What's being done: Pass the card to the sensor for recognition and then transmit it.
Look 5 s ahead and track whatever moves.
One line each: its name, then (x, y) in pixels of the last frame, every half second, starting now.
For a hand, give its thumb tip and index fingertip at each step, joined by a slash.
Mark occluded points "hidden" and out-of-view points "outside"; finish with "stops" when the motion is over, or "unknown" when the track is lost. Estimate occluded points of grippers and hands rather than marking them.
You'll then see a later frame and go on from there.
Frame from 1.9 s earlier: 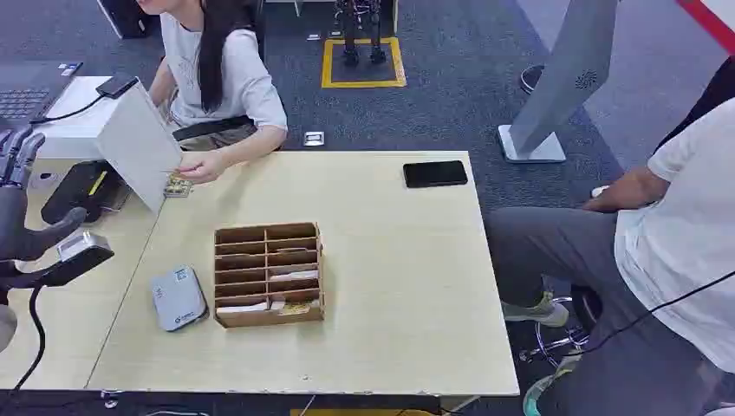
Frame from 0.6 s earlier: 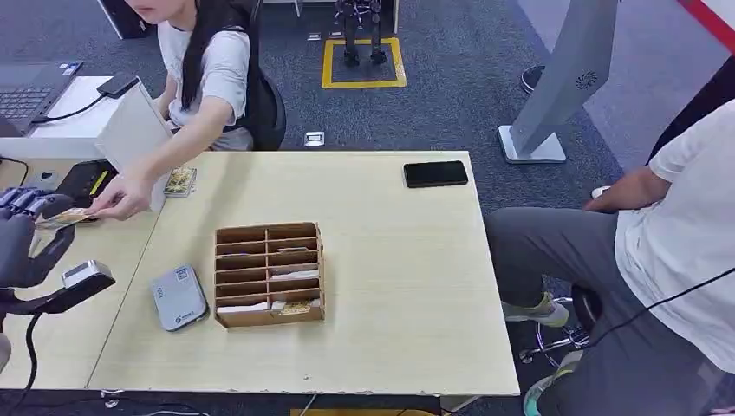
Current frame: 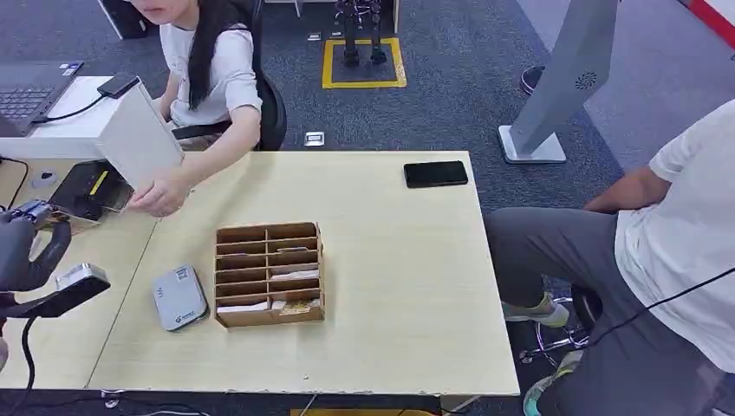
gold printed card: (72, 218) (106, 228) (116, 229) (126, 231) (148, 244) (158, 254) (162, 263) (168, 271) (173, 271) stops
round handheld controller: hidden hidden hidden (660, 413) (651, 413) (641, 414) (626, 413) (616, 411) (611, 410) (604, 411) (597, 411)
robot hand: (64, 225)/(57, 214) (95, 226)/(83, 214) (107, 228)/(94, 216) (119, 230)/(106, 218) (143, 243)/(128, 234) (153, 252)/(138, 245) (158, 261)/(145, 254) (165, 268)/(151, 262) (172, 268)/(157, 262) stops
woman's right hand (image side): (131, 200)/(127, 207) (187, 155)/(172, 182) (178, 165)/(168, 185) (169, 174)/(164, 188) (167, 174)/(163, 186) (167, 173)/(164, 183) (168, 171)/(163, 182) (168, 171)/(163, 182) (167, 171)/(166, 181) (171, 173)/(168, 189) (175, 173)/(168, 192)
man's right hand (image side, with watch): outside outside outside (667, 408)/(658, 414) (656, 407)/(648, 414) (643, 411)/(637, 414) (628, 408)/(621, 414) (618, 401)/(610, 414) (612, 400)/(604, 414) (604, 403)/(597, 414) (595, 404)/(590, 414)

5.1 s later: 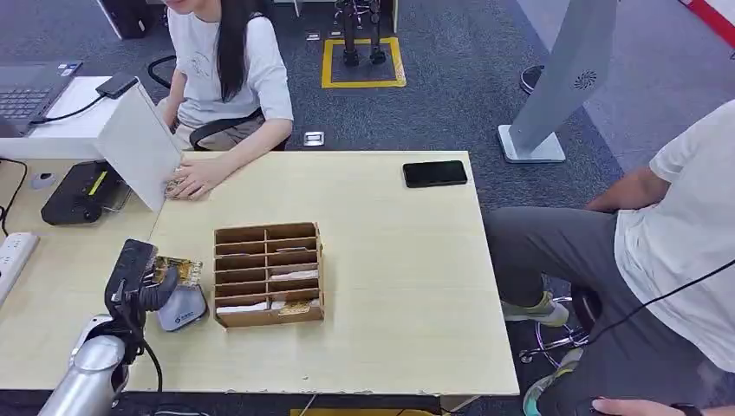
gold printed card: (175, 270) (177, 274) (180, 275) (181, 275) (182, 275) (183, 277) (180, 279) (179, 280) (193, 277) (195, 272) (186, 263)
wooden card organizer: (269, 275) (269, 275) (274, 278) (283, 283) stops
grey card reader: (179, 299) (179, 299) (179, 299) (179, 299) (179, 299) (176, 301) (166, 303) (160, 303) (170, 303) (176, 305) (178, 305)
gold printed card: (180, 182) (180, 182) (180, 182) (181, 181) (190, 194) (230, 271) (248, 311) stops
gold printed card: (234, 255) (234, 255) (240, 257) (248, 261) stops
round handheld controller: (596, 411) (590, 411) (586, 413) (587, 413) (586, 412) (584, 409) (582, 405) (583, 401) (605, 393) (619, 400) (626, 394)
robot hand: (173, 269)/(158, 263) (176, 271)/(162, 265) (179, 272)/(167, 267) (180, 272)/(169, 267) (181, 273)/(169, 267) (183, 276)/(172, 268) (182, 278)/(173, 269) (183, 280)/(175, 270) (191, 275)/(181, 268) (193, 271)/(179, 265) (185, 264)/(169, 254)
woman's right hand (image side): (176, 172)/(168, 192) (204, 223)/(211, 234) (225, 233)/(232, 239) (216, 233)/(223, 230) (190, 178)/(184, 188) (236, 263)/(226, 270) (255, 310)/(247, 319) (254, 319)/(248, 338) (235, 171)/(231, 180) (242, 187)/(239, 201) (255, 192)/(256, 206)
woman's left hand (image side): outside outside outside outside outside (207, 147)/(195, 153) (209, 147)/(198, 154) (212, 147)/(201, 154) (222, 146)/(210, 154) (214, 147)/(204, 154) (191, 144)/(184, 151)
man's right hand (image side, with watch): (594, 403)/(588, 414) (587, 403)/(581, 414) (583, 405)/(578, 414) (586, 405)/(579, 414) (585, 404)/(579, 414) (577, 399)/(577, 414) (573, 396)/(574, 414) (574, 390)/(571, 414) (603, 382)/(582, 403) (618, 392)/(593, 406) (626, 382)/(596, 399)

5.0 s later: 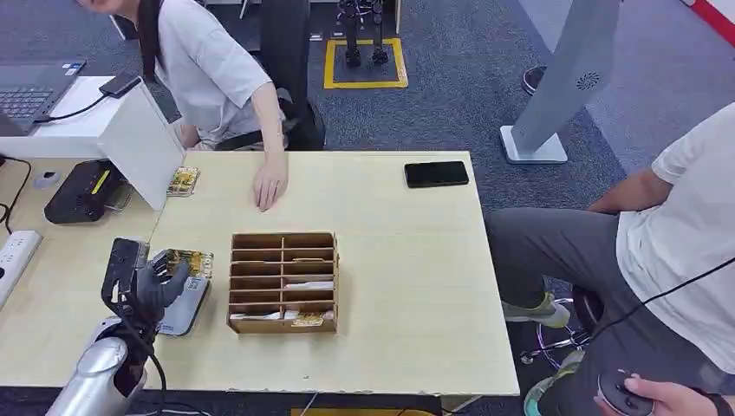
gold printed card: (186, 263) (171, 237) (155, 186) (163, 176) (185, 148) (181, 175) stops
round handheld controller: (626, 394) (611, 369) (599, 359) (614, 358) (667, 332) hidden hidden (679, 325) (689, 323) (678, 314) (660, 308)
robot hand: (185, 264)/(169, 254) (170, 237)/(152, 228) (152, 185)/(130, 179) (164, 191)/(133, 176) (189, 205)/(136, 159) (190, 233)/(139, 155) (194, 263)/(149, 192) (197, 292)/(160, 228) (211, 306)/(184, 242) (215, 321)/(196, 255) (222, 331)/(214, 269)
woman's right hand (image side): (255, 192)/(256, 206) (242, 195)/(239, 207) (171, 157)/(184, 170) (180, 167)/(178, 175) (199, 150)/(196, 157) (185, 175)/(180, 185) (179, 175)/(175, 188) (173, 176)/(169, 191) stops
woman's left hand (image side): (191, 144)/(184, 151) outside (175, 133)/(168, 139) (174, 131)/(167, 136) (171, 121)/(162, 123) (166, 106)/(160, 109) (164, 57)/(160, 54) (162, 7)/(160, 0) (169, 10)/(164, 0) (172, 11)/(164, 1) (182, 11)/(175, 2)
man's right hand (image side, with watch): (626, 382)/(596, 399) (609, 355)/(579, 375) (594, 346)/(570, 363) (613, 342)/(585, 363) (684, 321)/(655, 337) (727, 328)/(720, 347) (706, 321)/(687, 332) (685, 314)/(655, 317) (696, 315)/(664, 316) (686, 306)/(656, 307) (668, 301)/(640, 302)

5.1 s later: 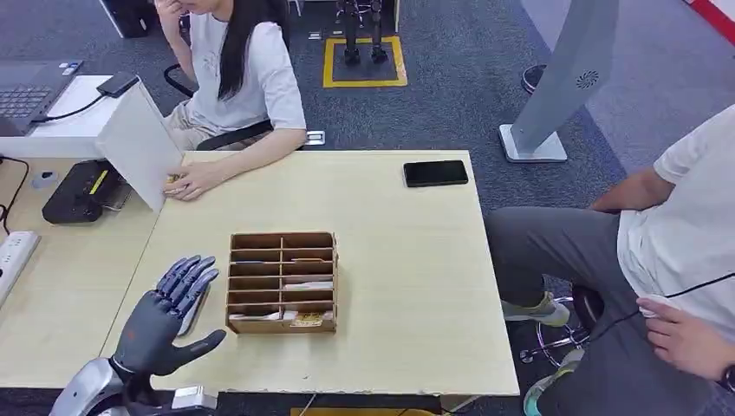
round handheld controller: (657, 307) (652, 306) (647, 305) (642, 305) (638, 302) (634, 300) stops
robot hand: (224, 333)/(217, 271) (229, 335)/(226, 275) (233, 337)/(235, 278) (238, 339)/(245, 282) (240, 340)/(248, 283) (242, 342)/(252, 284) (247, 344)/(257, 286) (249, 344)/(260, 286) (250, 344)/(261, 286) (247, 331)/(256, 306) (247, 328)/(256, 303)
woman's right hand (image side): (171, 174)/(164, 188) (174, 175)/(169, 190) (176, 177)/(174, 192) (179, 178)/(179, 194) (180, 177)/(179, 196) (180, 176)/(178, 197) (169, 176)/(180, 195) (168, 177)/(178, 194) (161, 176)/(169, 192) stops
woman's left hand (image side): (184, 10)/(177, 2) (192, 55)/(185, 52) (200, 100)/(193, 103) (208, 145)/(201, 153) (208, 144)/(201, 152) stops
man's right hand (image side, with watch): (665, 300)/(637, 301) (660, 299)/(632, 300) (655, 298)/(627, 300) (650, 298)/(621, 299) (646, 295)/(618, 296) (641, 293)/(615, 294) stops

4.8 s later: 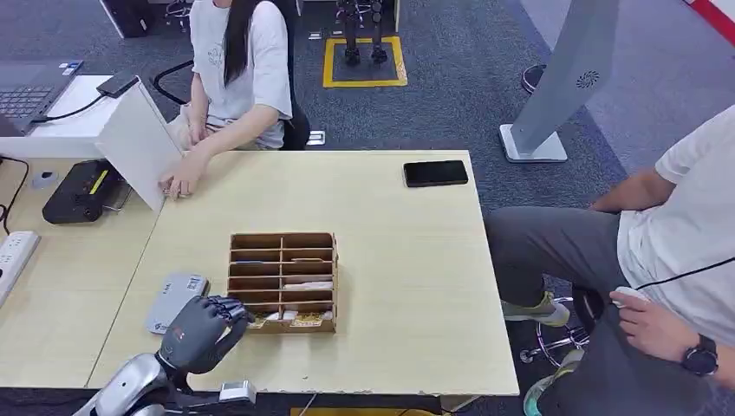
gold printed card: (250, 321) (255, 306) (255, 306) (254, 310) stops
round handheld controller: (630, 298) (630, 299) (630, 301) (637, 310) (643, 318) (637, 306) (620, 311) (613, 311) (607, 309) stops
robot hand: (245, 323)/(254, 317) (252, 337)/(260, 283) (250, 342)/(260, 283) (235, 345)/(247, 286) (220, 348)/(234, 290) (222, 348)/(235, 291) (246, 350)/(246, 284) (257, 346)/(252, 281) (262, 341)/(256, 279) (264, 338)/(262, 278) (260, 332)/(259, 273)
man's right hand (image side, with watch): (637, 291)/(610, 295) (639, 292)/(612, 293) (637, 294)/(611, 296) (644, 303)/(617, 305) (650, 311)/(622, 314) (644, 299)/(617, 300) (626, 302)/(600, 302) (622, 304)/(593, 302) (620, 305)/(588, 301) stops

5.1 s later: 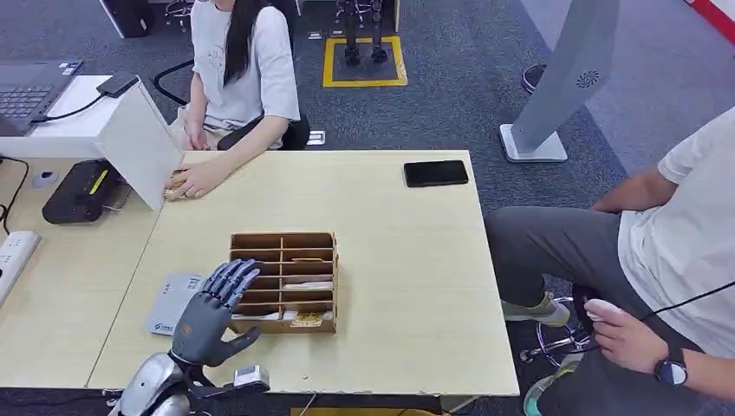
round handheld controller: (605, 311) (608, 312) (610, 313) (610, 313) (610, 313) (610, 313) (614, 314) (621, 318) stops
robot hand: (258, 331)/(258, 271) (257, 328)/(255, 269) (253, 324)/(251, 272) (239, 313)/(243, 294) (233, 308)/(240, 302) (234, 308)/(241, 303) (239, 311)/(242, 290) (249, 316)/(237, 260) (247, 310)/(223, 251) stops
man's right hand (image side, with watch): (618, 308)/(586, 306) (620, 309)/(589, 308) (622, 310)/(591, 309) (622, 310)/(591, 309) (622, 310)/(592, 310) (622, 310)/(591, 309) (626, 310)/(595, 310) (634, 311)/(604, 314) stops

